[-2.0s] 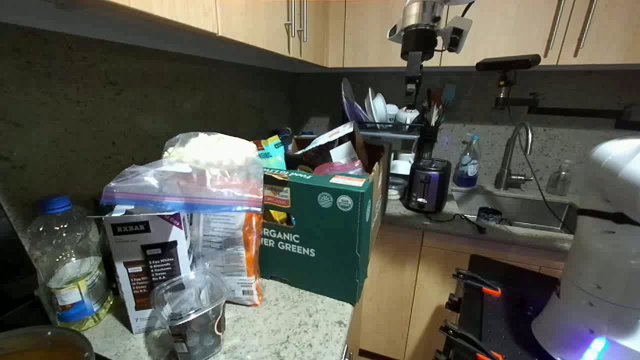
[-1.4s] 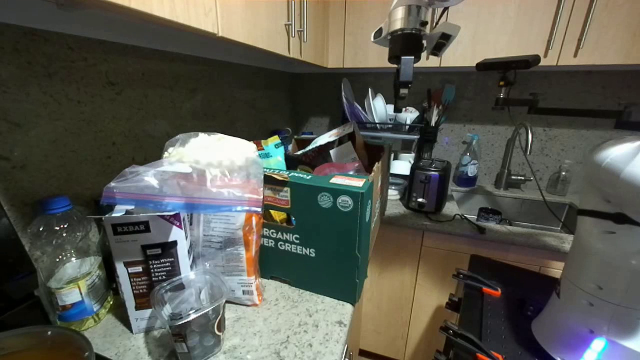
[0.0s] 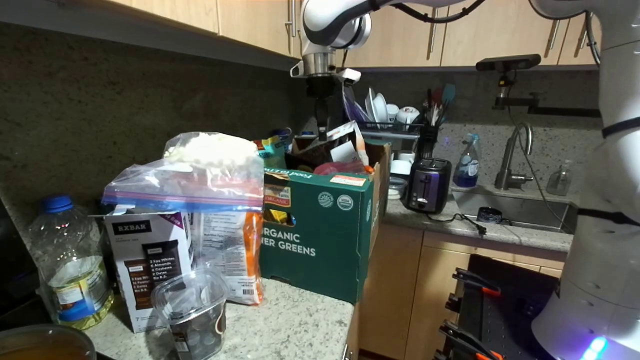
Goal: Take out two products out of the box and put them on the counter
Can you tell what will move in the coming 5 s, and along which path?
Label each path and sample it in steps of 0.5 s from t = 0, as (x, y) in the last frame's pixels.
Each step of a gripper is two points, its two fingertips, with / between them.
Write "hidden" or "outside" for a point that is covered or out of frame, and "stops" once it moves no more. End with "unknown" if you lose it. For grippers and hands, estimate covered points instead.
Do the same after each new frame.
black Sonoma crisps bag: (316, 182) (316, 183) (316, 183) (316, 184) (316, 187) (315, 190) (313, 187) (312, 185) (312, 180) (314, 170) (316, 160)
blue Uglies chips bag: hidden hidden hidden hidden hidden hidden hidden hidden (324, 166) (330, 152) (337, 139)
gripper: (322, 137)/(323, 141) (315, 138)/(314, 148) (327, 154)/(326, 164) (328, 158)/(328, 168) (321, 167)/(317, 178) (317, 169)/(314, 176) (318, 165)/(317, 166) (313, 160)/(313, 161) (314, 146)/(314, 147) (320, 132)/(320, 133) (321, 121)/(321, 121)

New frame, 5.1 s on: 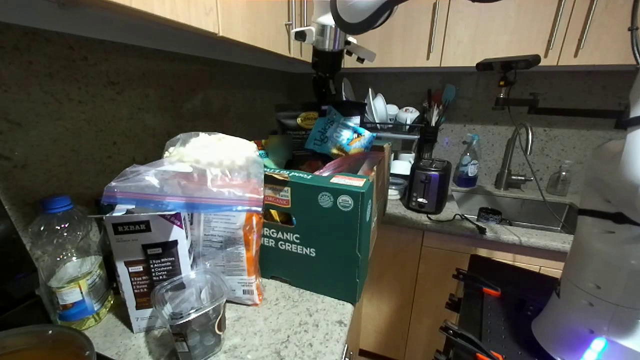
black Sonoma crisps bag: (316, 157) (315, 128) (308, 102) (300, 81) (293, 76) (284, 91) (275, 107) (261, 142) (244, 190) (227, 238) (238, 260)
blue Uglies chips bag: (339, 136) (342, 108) (336, 84) (333, 65) (331, 60) (325, 72) (318, 84) (309, 112) (298, 151) (287, 190) (290, 219)
gripper: (321, 115)/(321, 116) (318, 83)/(318, 84) (309, 56)/(310, 57) (301, 28)/(301, 28) (304, 15)/(305, 16) (305, 18)/(306, 19) (288, 47)/(289, 48) (261, 56)/(262, 56) (242, 102)/(244, 102) (239, 159)/(241, 159) (249, 196)/(250, 196)

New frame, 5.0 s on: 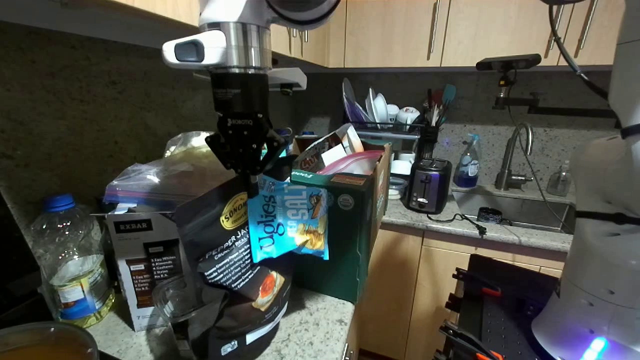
black Sonoma crisps bag: (238, 260) (246, 279) (245, 284) (236, 282) (226, 280) (224, 279) (225, 276) (228, 274) (233, 273) stops
blue Uglies chips bag: (290, 219) (294, 240) (288, 243) (274, 237) (263, 236) (262, 240) (272, 280) (298, 311) (337, 327) stops
clear zip bag with white food: (190, 176) (190, 176) (187, 176) (179, 175) (173, 175) stops
clear plastic tub: (192, 316) (192, 316) (191, 317) (182, 319) (168, 321) stops
gripper: (249, 196)/(250, 196) (259, 222)/(260, 222) (249, 226)/(251, 226) (231, 226)/(233, 226) (220, 221)/(221, 221) (218, 221)/(220, 221) (212, 218)/(232, 219) (202, 211)/(242, 215) (202, 208)/(242, 212) (194, 195)/(236, 201) (181, 182)/(230, 186)

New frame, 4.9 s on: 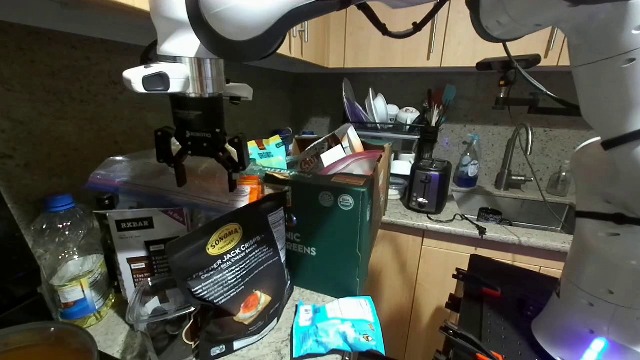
gripper: (184, 185)/(230, 189) (183, 175)/(236, 176) (196, 161)/(254, 163) (197, 159)/(255, 161) (198, 189)/(264, 187) (246, 233)/(315, 224) (309, 260)/(373, 252) (346, 272)/(405, 269) (367, 285)/(420, 289) (355, 292)/(404, 297) (356, 304)/(406, 308)

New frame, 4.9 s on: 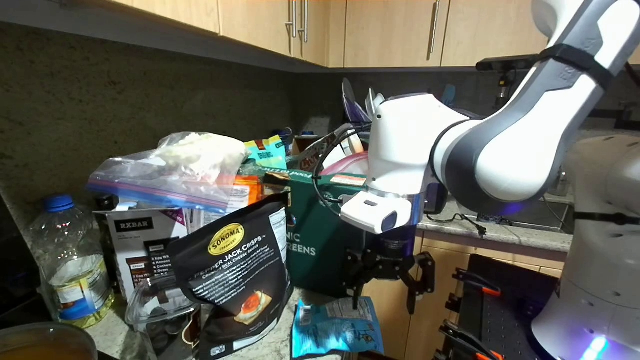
blue Uglies chips bag: (337, 327) (337, 327) (337, 327) (337, 327) (337, 327) (337, 330) (337, 330) (337, 330) (334, 330) (325, 328) (320, 328)
gripper: (356, 304)/(406, 308) (352, 308)/(401, 312) (350, 320)/(397, 323) (342, 315)/(386, 315) (338, 322)/(381, 322) (339, 331)/(375, 330) (342, 334)/(367, 332) (338, 333)/(361, 332) (331, 327)/(332, 327) (316, 324)/(317, 324) (303, 326)/(305, 326)

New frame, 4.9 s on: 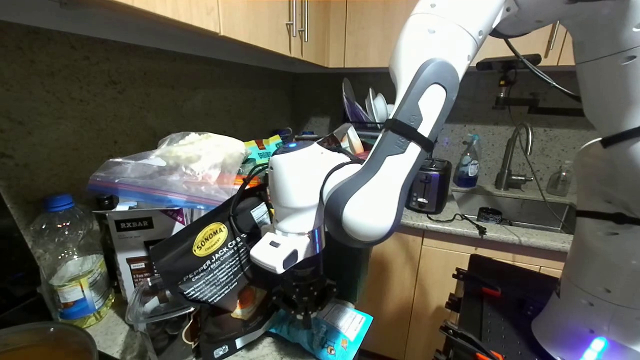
blue Uglies chips bag: (320, 328) (320, 328) (318, 326) (316, 326) (316, 326) (316, 326) (316, 326) (315, 327) (314, 328) (314, 321) (314, 313)
gripper: (306, 324)/(307, 324) (303, 340)/(317, 337) (347, 349)/(381, 339) (359, 350)/(399, 330) outside/(405, 330) outside/(393, 332) outside/(389, 342) outside/(373, 338) outside/(358, 331) (343, 356)/(350, 340) (337, 337)/(337, 336)

